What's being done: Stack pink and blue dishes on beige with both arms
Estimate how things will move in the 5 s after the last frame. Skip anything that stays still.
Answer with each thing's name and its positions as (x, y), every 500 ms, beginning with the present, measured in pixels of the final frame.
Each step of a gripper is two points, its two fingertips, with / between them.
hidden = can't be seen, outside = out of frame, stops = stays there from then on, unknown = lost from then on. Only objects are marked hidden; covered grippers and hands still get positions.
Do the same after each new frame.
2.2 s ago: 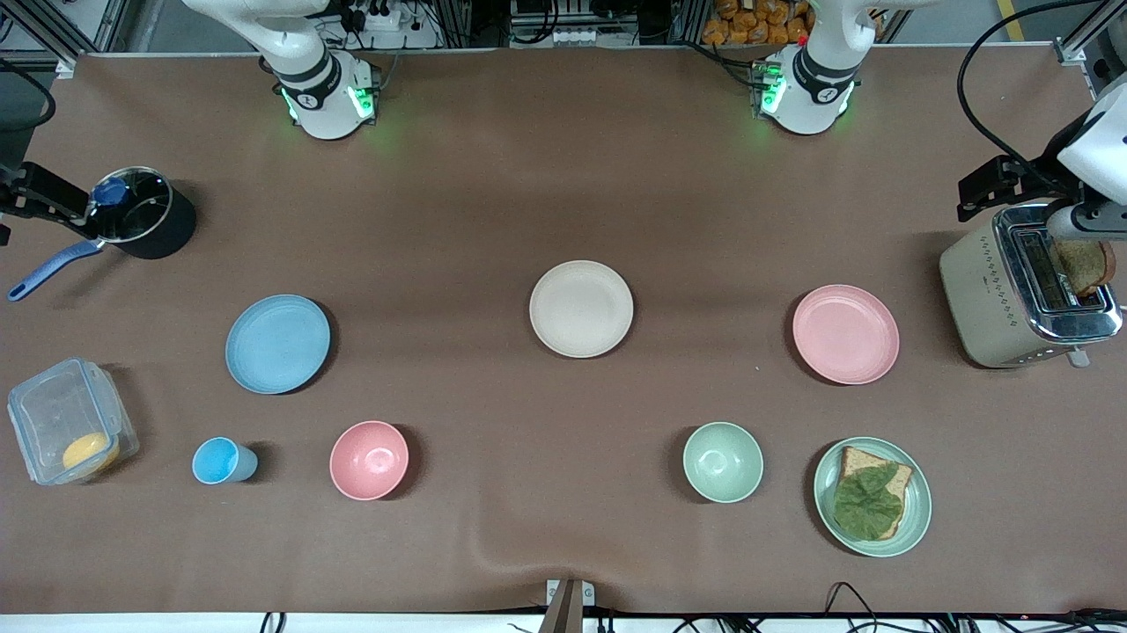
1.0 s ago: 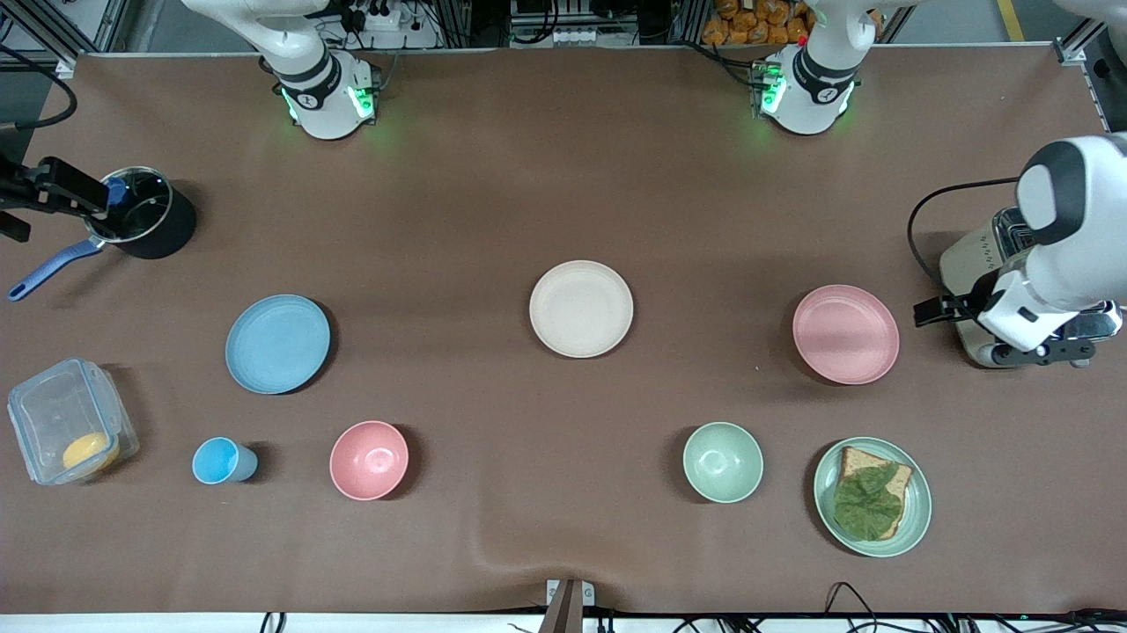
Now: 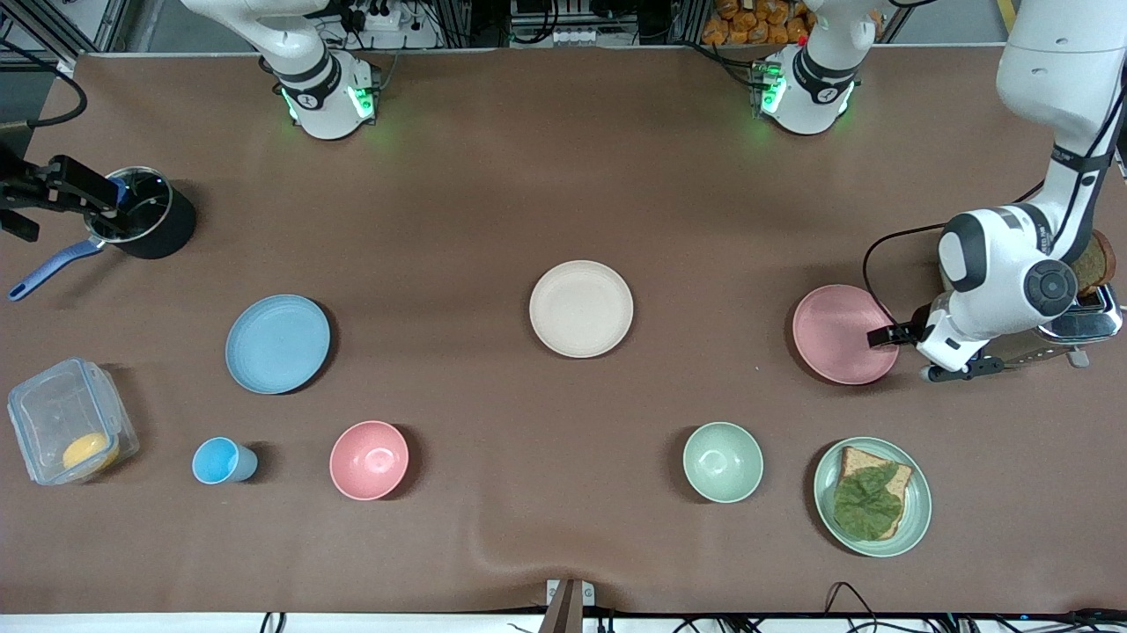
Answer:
pink plate: (845, 334) (845, 334) (843, 348) (779, 340) (698, 325) (617, 311) (593, 306) (584, 304) stops
robot's left gripper: (873, 343)/(917, 336) (875, 343)/(903, 338) (886, 343)/(890, 342) (868, 340)/(870, 340) (788, 315)/(790, 315) (660, 292)/(662, 292) (639, 291)/(641, 290) (628, 289)/(630, 288) (616, 294)/(638, 288) (668, 315)/(718, 297) (814, 277)/(880, 262)
robot's right gripper: (41, 233)/(122, 224) (40, 233)/(122, 224) (41, 233)/(122, 224) (52, 236)/(131, 226) (139, 289)/(202, 281) (161, 319)/(205, 311) (222, 332)/(263, 323) (216, 340)/(256, 333) (225, 343)/(261, 335) (240, 340)/(252, 337) (243, 339)/(245, 339)

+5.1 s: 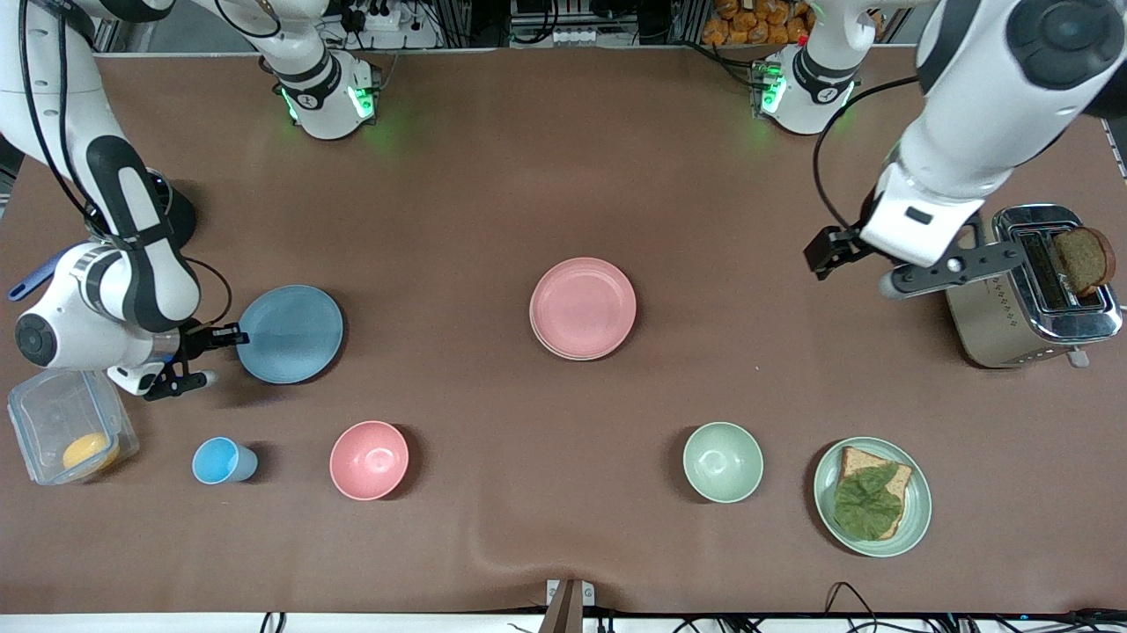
blue plate: (289, 334) (292, 328) (317, 323) (390, 327) (462, 329) (530, 327) (574, 319) (575, 311) stops
robot's left gripper: (821, 274)/(888, 258) (904, 259)/(977, 247) (922, 246)/(995, 238) (927, 242)/(999, 234) (930, 238)/(1003, 232) (935, 235)/(1008, 230) stops
robot's right gripper: (243, 339)/(244, 338) (245, 331)/(246, 331) (255, 328)/(257, 327) (343, 331)/(345, 331) (412, 325)/(413, 325) (488, 314)/(490, 315) (532, 297)/(534, 297) (528, 293)/(530, 294) (538, 289)/(539, 289) (522, 286)/(551, 291) (421, 299)/(466, 303)

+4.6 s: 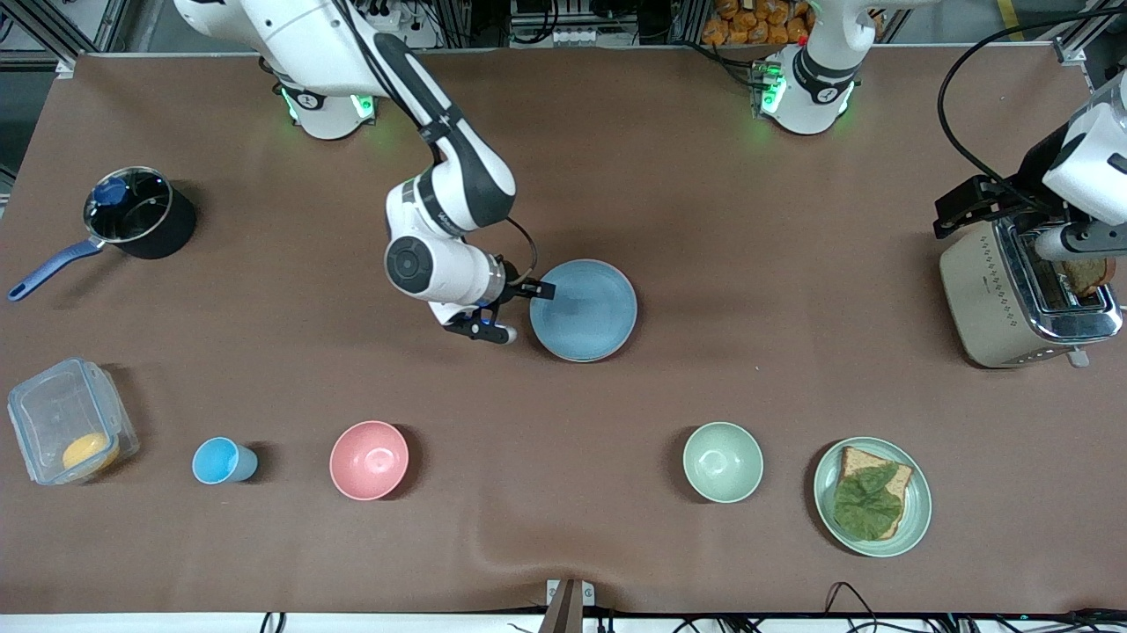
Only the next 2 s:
robot's left gripper: (940, 232)/(1013, 228) (940, 231)/(1013, 227) (939, 218)/(1013, 214) stops
robot's right gripper: (514, 284)/(549, 291) (380, 308)/(426, 309) (184, 315)/(246, 309) (111, 270)/(183, 256) (55, 246)/(129, 239)

